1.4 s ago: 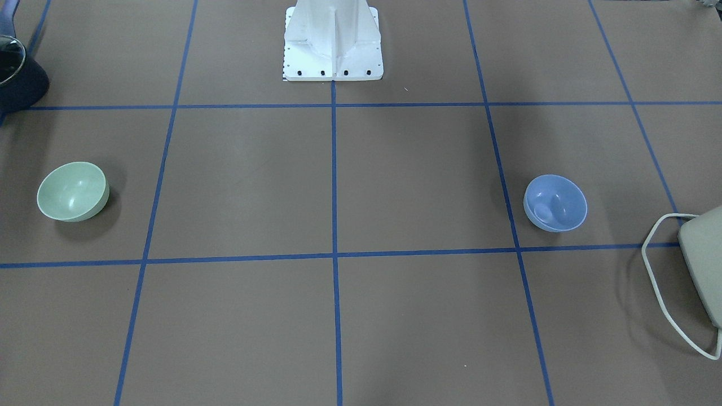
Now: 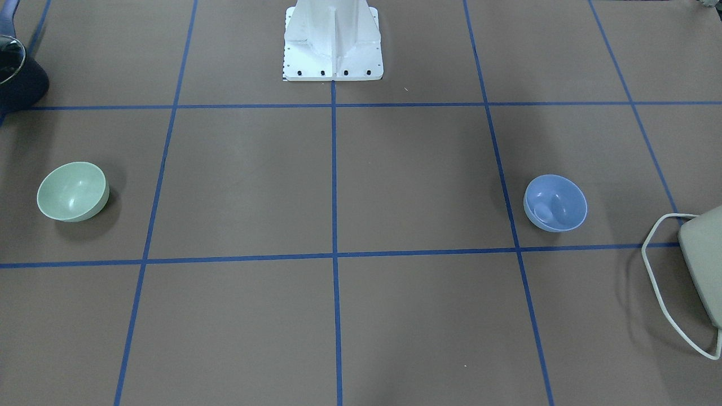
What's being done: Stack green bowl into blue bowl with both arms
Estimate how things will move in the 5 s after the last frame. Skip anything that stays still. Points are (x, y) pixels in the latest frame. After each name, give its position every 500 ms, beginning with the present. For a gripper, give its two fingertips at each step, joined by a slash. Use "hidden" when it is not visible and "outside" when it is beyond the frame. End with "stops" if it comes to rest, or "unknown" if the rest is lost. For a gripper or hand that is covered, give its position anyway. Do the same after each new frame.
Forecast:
blue bowl: (555, 203) (555, 203) (555, 203) (555, 203) (555, 203) (555, 205) (547, 207) (521, 204) (444, 183) (370, 164) (357, 170)
robot's left gripper: outside outside (662, 195)/(614, 182) (583, 205)/(540, 199) (544, 204)/(516, 199) (534, 205)/(520, 202) (524, 204)/(522, 203) (493, 200)/(491, 200) (402, 170)/(401, 170) (339, 167)/(338, 167) (317, 178)/(315, 178)

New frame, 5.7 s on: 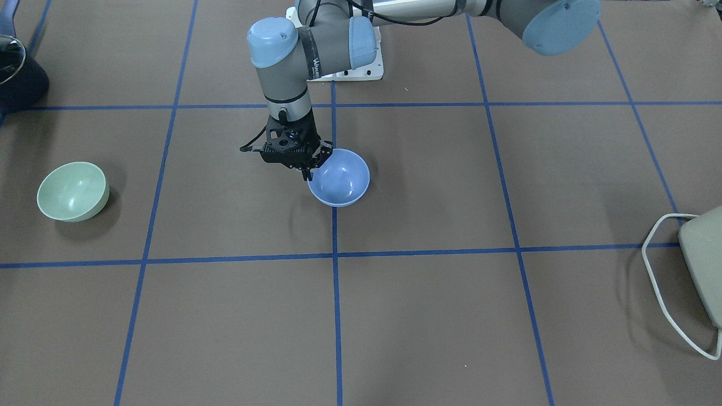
green bowl: (73, 192) (73, 192) (73, 192) (73, 192) (73, 192) (73, 192) (73, 192) (73, 192) (73, 192) (76, 191) (97, 187)
robot's left gripper: (310, 179)/(309, 179) (311, 178)/(304, 178) (316, 170)/(285, 168) (411, 154)/(367, 146) (604, 157)/(548, 143) outside outside outside outside outside outside
robot's right gripper: outside outside outside outside outside (30, 171)/outside (38, 192)/outside (42, 201)/(18, 203) (53, 197)/(33, 200) (47, 197)/(44, 197) (55, 196)/(54, 196)

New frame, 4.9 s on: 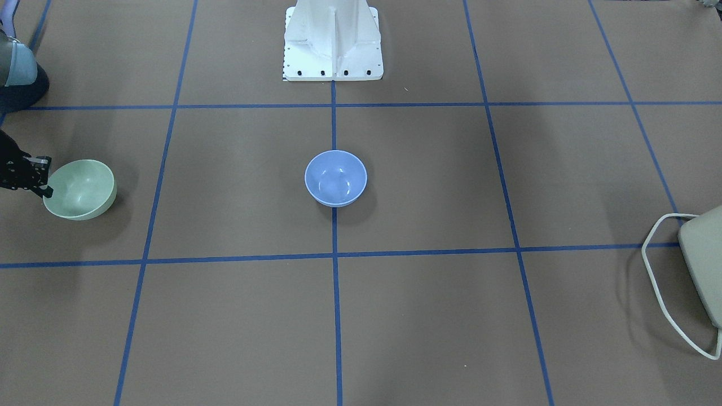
green bowl: (80, 189) (143, 181) (206, 173) (262, 171) (319, 169) (337, 170) stops
robot's right gripper: (51, 195)/(50, 196) (76, 194)/(74, 194) (183, 176)/(182, 176) (286, 168)/(285, 168) (307, 165)/(306, 165) stops

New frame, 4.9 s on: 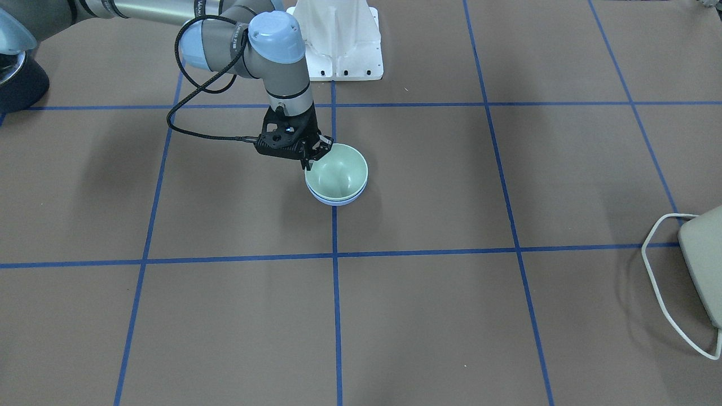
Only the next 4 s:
robot's right gripper: (309, 169)/(308, 169) (318, 171)/(299, 168) (278, 199)/(234, 194) (99, 233)/(45, 236) outside outside outside stops

